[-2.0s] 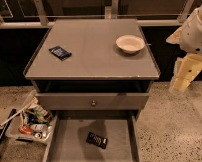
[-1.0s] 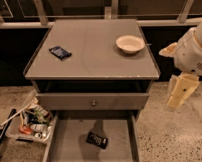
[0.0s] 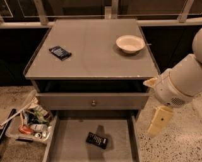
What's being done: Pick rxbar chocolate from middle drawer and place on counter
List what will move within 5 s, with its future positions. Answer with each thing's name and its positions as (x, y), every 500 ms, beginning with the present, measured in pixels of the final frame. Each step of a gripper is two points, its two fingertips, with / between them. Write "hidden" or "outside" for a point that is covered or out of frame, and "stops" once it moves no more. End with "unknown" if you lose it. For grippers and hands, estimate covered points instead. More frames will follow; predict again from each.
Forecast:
robot gripper with yellow fingers: (144, 83)/(150, 135) (136, 95)/(134, 143) (131, 106)/(124, 149) (129, 113)/(119, 153) (126, 114)/(114, 153) (123, 115)/(111, 155) (120, 114)/(108, 153) (118, 114)/(107, 151) (115, 116)/(105, 152) (112, 119)/(102, 155) (109, 121)/(100, 158)

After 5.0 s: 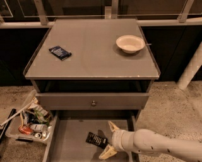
black rxbar chocolate bar: (97, 140) (97, 140) (97, 140) (97, 140) (97, 140) (97, 140) (97, 140) (96, 141) (96, 142) (96, 143) (96, 145)
robot gripper with yellow fingers: (109, 121)/(100, 158) (108, 123)/(100, 157) (107, 124)/(98, 157) (106, 126)/(97, 157) (104, 127)/(95, 158) (102, 129)/(94, 158) (101, 130)/(93, 155) (98, 136)/(94, 148) (97, 137)/(94, 147) (97, 137)/(94, 146) (97, 139)/(95, 145)

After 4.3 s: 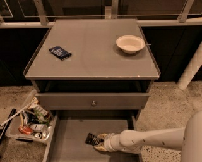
black rxbar chocolate bar: (96, 142) (96, 144) (96, 146) stops
robot gripper with yellow fingers: (97, 136)/(94, 146) (97, 138)/(95, 146) (97, 140)/(96, 145) (98, 141)/(97, 144) (98, 140)/(98, 144) (98, 143)/(97, 146) (100, 140)/(98, 151) (102, 135)/(98, 159) (101, 136)/(96, 161) (98, 143)/(95, 155) (97, 148)/(96, 151)

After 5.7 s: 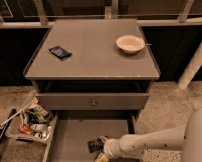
robot gripper with yellow fingers: (101, 137)/(96, 161) (103, 133)/(98, 161) (104, 131)/(99, 161) (105, 127)/(100, 161) (105, 126)/(101, 160) (105, 125)/(102, 159) (104, 124)/(102, 159) (102, 125)/(100, 159) (100, 126)/(98, 159) (99, 127)/(97, 160) (98, 130)/(98, 159)

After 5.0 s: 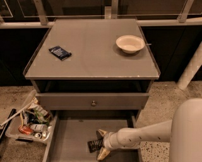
black rxbar chocolate bar: (98, 144) (98, 146) (99, 150) (99, 150) (99, 146) (99, 142) (98, 141) (96, 143) stops
robot gripper with yellow fingers: (98, 130)/(98, 159) (97, 138)/(97, 159) (96, 143)/(97, 158) (96, 143)/(97, 157) (95, 143)/(95, 152) (94, 142)/(94, 146) (93, 141)/(93, 145) (96, 137)/(96, 141) (98, 134)/(98, 137) (99, 132)/(98, 135) (99, 133)/(98, 136)

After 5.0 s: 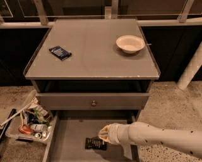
robot gripper with yellow fingers: (99, 133)/(98, 136) (101, 121)/(100, 148) (101, 116)/(101, 152) (102, 116)/(102, 153) (103, 119)/(103, 155) (104, 122)/(103, 157) (104, 125)/(102, 160) (104, 126)/(101, 161) stops

